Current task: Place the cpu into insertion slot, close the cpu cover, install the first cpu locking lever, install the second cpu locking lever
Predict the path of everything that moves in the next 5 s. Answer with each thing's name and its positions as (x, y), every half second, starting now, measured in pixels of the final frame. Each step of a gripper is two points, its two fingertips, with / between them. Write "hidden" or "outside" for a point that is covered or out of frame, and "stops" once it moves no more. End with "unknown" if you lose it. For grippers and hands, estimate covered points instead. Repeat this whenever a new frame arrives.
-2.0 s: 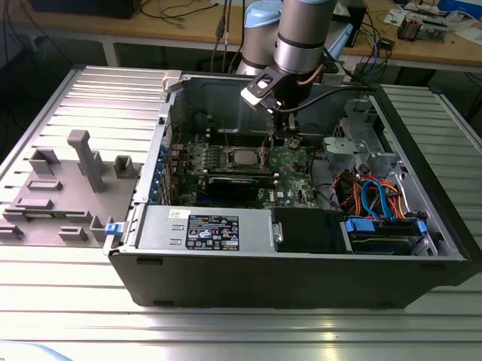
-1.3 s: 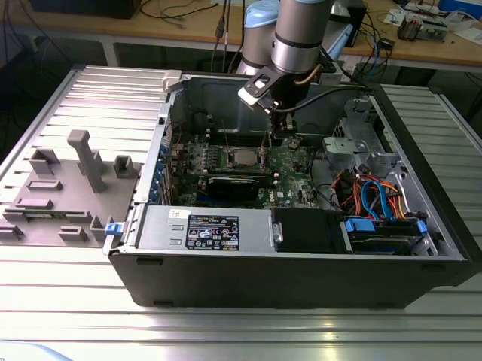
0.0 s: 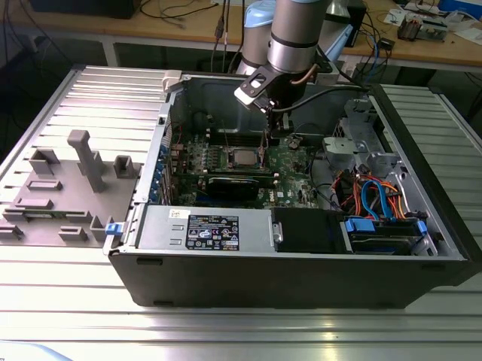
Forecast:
metal CPU socket cover: (263, 145) (262, 145) (256, 149) (246, 156) stops
gripper: (273, 144)/(273, 144) (272, 144)/(272, 144) (272, 144)/(272, 144) (271, 144)/(271, 144) (271, 144)/(271, 144) (271, 144)/(270, 144) (270, 144)/(270, 144) (270, 144)/(270, 144) (269, 144)/(269, 144) (264, 145)/(264, 145) (261, 146)/(261, 146)

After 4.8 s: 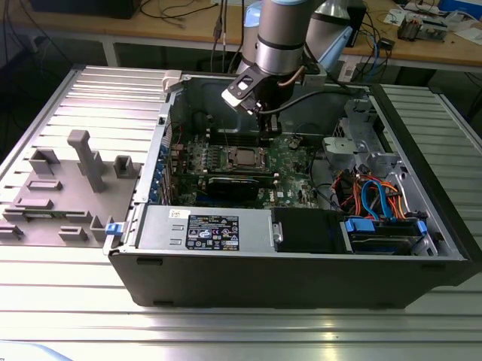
gripper: (262, 146)/(262, 145) (261, 146)/(261, 146) (261, 146)/(261, 146) (260, 146)/(260, 146) (256, 147)/(256, 147) (255, 148)/(255, 147) (255, 148)/(255, 148) stops

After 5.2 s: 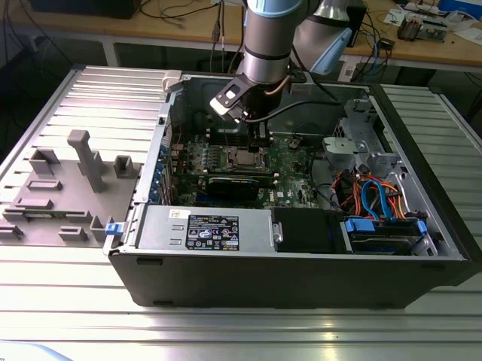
gripper: (253, 151)/(253, 151) (252, 152)/(252, 151) (252, 152)/(252, 151) (251, 152)/(251, 151) (245, 154)/(245, 154) (240, 155)/(240, 154) (237, 155)/(237, 155) stops

